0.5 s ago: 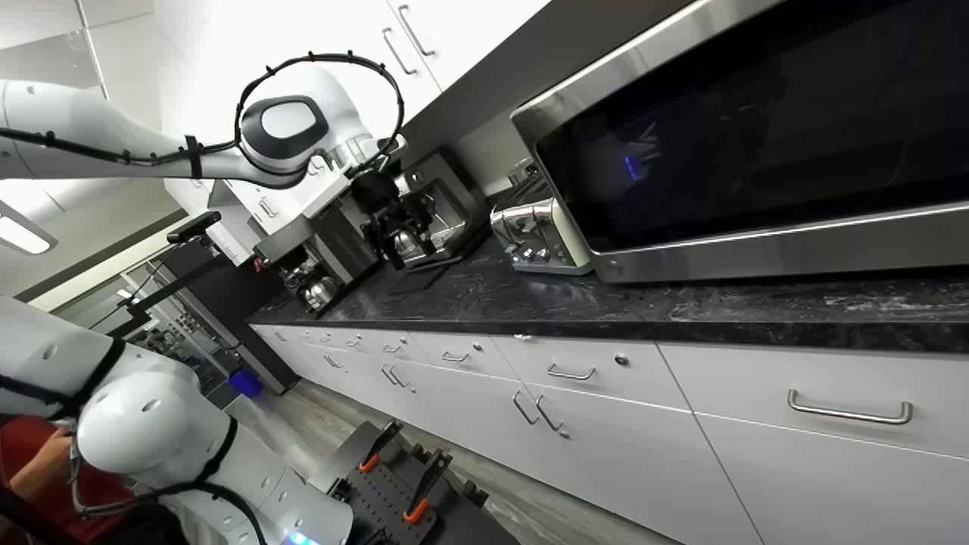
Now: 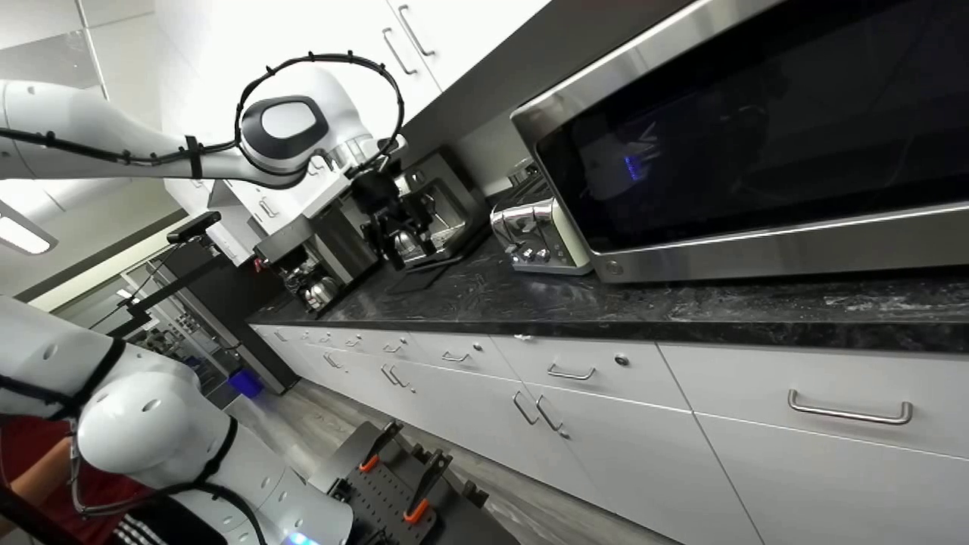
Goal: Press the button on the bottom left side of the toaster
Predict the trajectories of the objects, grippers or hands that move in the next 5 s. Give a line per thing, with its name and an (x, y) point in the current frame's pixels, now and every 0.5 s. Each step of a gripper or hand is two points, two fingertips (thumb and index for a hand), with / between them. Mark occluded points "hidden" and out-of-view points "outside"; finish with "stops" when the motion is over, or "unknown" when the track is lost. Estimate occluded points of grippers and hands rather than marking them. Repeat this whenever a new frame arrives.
person's hand: (86, 433)/(97, 438) (95, 437)/(106, 442) (104, 440)/(115, 445) (113, 438)/(124, 444) (121, 442)/(131, 449) (134, 453)/(143, 459) (139, 454)/(148, 462) (130, 450)/(140, 458) (146, 458)/(155, 466) stops
gripper: (433, 254)/(404, 268) (433, 254)/(404, 268) (415, 259)/(390, 262) (430, 253)/(410, 250) (434, 254)/(415, 251) (457, 254)/(448, 252) (489, 269)/(489, 269) (491, 270)/(491, 270) (496, 263)/(495, 263) (506, 261)/(506, 261) (513, 261)/(512, 261)

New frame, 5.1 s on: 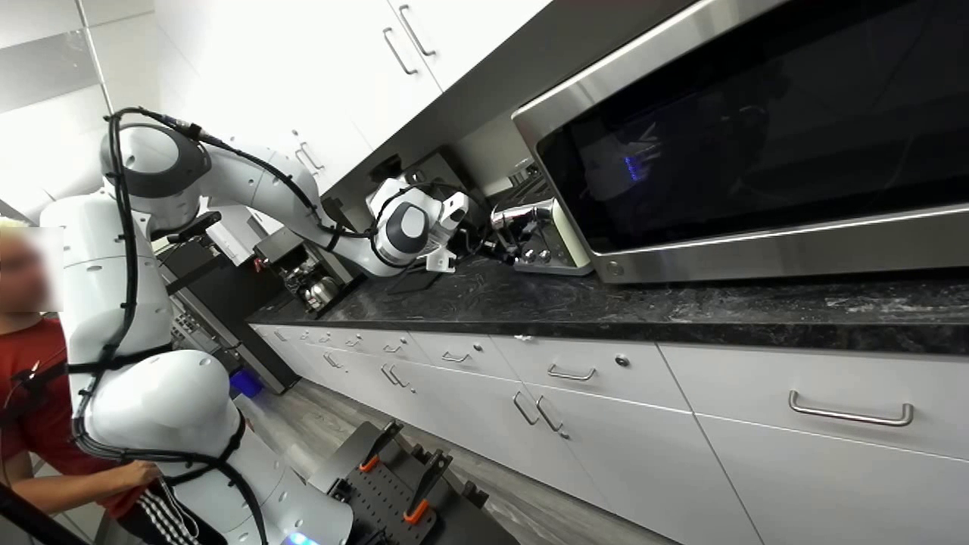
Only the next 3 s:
person's hand: (151, 462)/(159, 472) (153, 462)/(160, 473) (154, 463)/(161, 473) (142, 458)/(150, 468) (106, 441)/(113, 452) (70, 425)/(77, 436) (48, 415)/(55, 427)
gripper: (513, 261)/(512, 261) (513, 262)/(513, 262) (513, 262)/(513, 262) (512, 260)/(512, 260) (512, 260)/(512, 260) (510, 270)/(510, 270) (491, 267)/(491, 267)

